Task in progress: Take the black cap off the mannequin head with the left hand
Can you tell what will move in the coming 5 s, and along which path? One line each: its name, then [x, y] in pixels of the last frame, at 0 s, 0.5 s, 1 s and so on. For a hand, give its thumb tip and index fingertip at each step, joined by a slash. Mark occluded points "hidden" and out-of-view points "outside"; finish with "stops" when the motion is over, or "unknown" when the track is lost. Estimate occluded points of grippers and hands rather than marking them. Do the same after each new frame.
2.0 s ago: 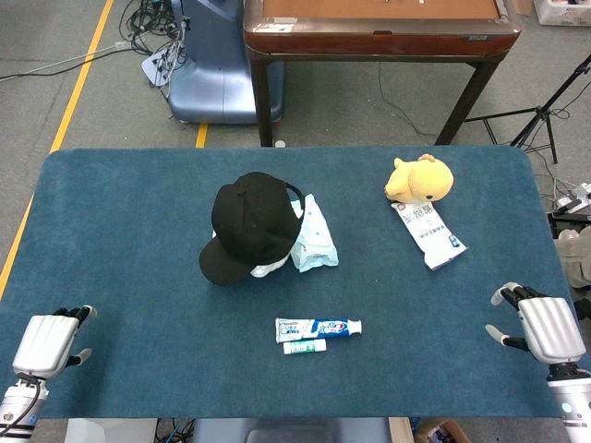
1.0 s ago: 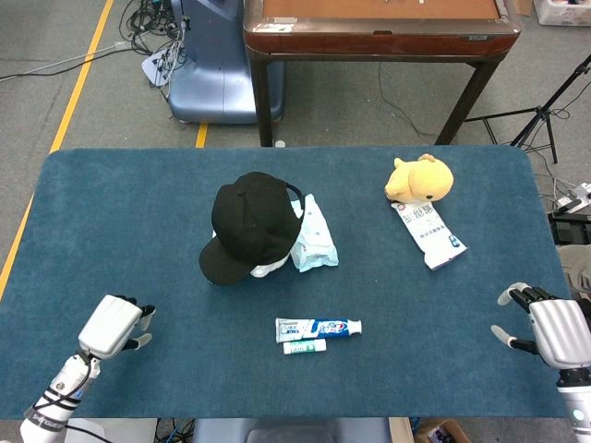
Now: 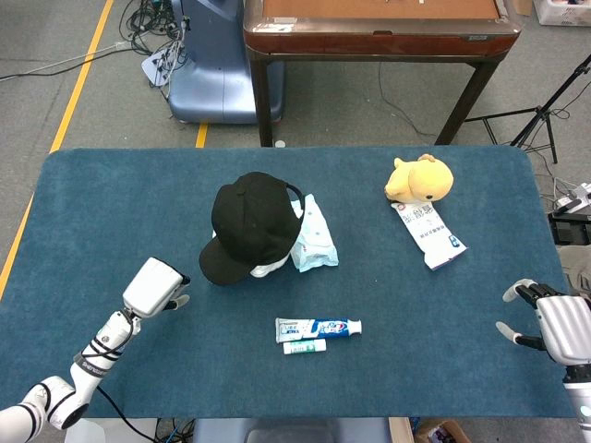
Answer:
left robot hand: [188, 297]/[177, 294] [199, 289]/[188, 288] [204, 286]/[194, 285] [209, 283]/[199, 282] [213, 281]/[203, 280] [216, 280]/[207, 278] [216, 279]/[209, 275] [207, 277]/[199, 270] [199, 275]/[194, 264] [200, 275]/[202, 253] [198, 273]/[202, 251]

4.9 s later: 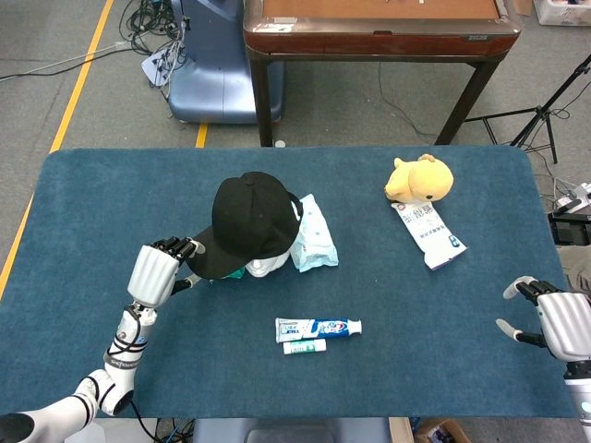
black cap: [247, 225] [246, 222] [246, 223] [246, 223] [246, 223] [244, 223] [242, 222] [239, 220] [241, 216] [241, 211] [246, 207]
left robot hand: [199, 274]/[203, 251] [194, 269]/[198, 249] [195, 272]/[199, 255] [196, 272]/[201, 251] [197, 272]/[204, 255] [196, 272]/[203, 257] [195, 270]/[203, 255] [197, 265]/[204, 250] [196, 253]/[204, 238] [190, 241]/[198, 228] [199, 236]/[206, 223]

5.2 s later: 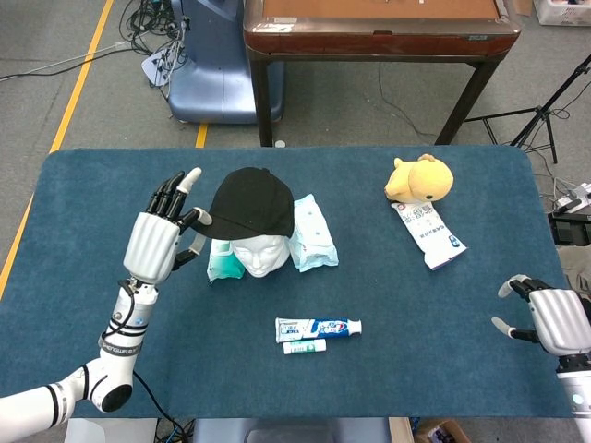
black cap: [248, 206] [254, 202] [260, 198] [264, 195] [266, 189] [255, 188] [240, 185] [212, 181] [171, 188] [146, 199] [130, 209]
left robot hand: [202, 234]/[210, 221] [206, 222]/[212, 211] [207, 215]/[212, 206] [215, 209]/[221, 200] [218, 201]/[223, 191] [206, 197]/[211, 189] [193, 190]/[196, 182] [166, 181]/[168, 173] [131, 182]/[133, 173] [108, 190]/[110, 181] [91, 199]/[92, 189]

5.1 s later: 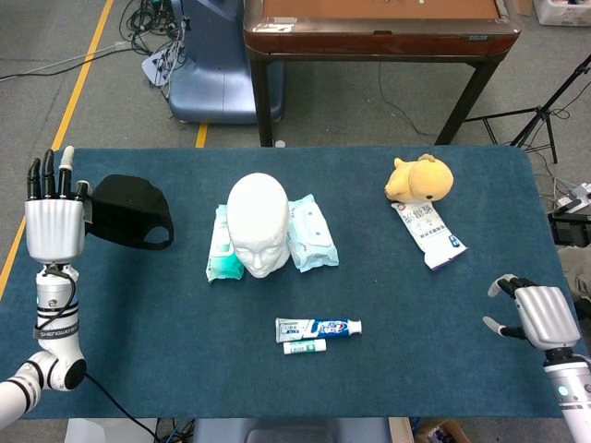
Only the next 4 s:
black cap: [127, 211] [117, 230] [112, 243] [115, 257] [117, 277] [117, 295] [120, 307] [127, 317] [127, 317]
left robot hand: [88, 201]/[89, 191] [74, 225]/[75, 214] [72, 255]/[74, 244] [85, 288]/[89, 276] [98, 317]/[102, 306] [111, 330]/[116, 315] [116, 338]/[123, 318] [114, 349]/[124, 326] [78, 369]/[90, 312]

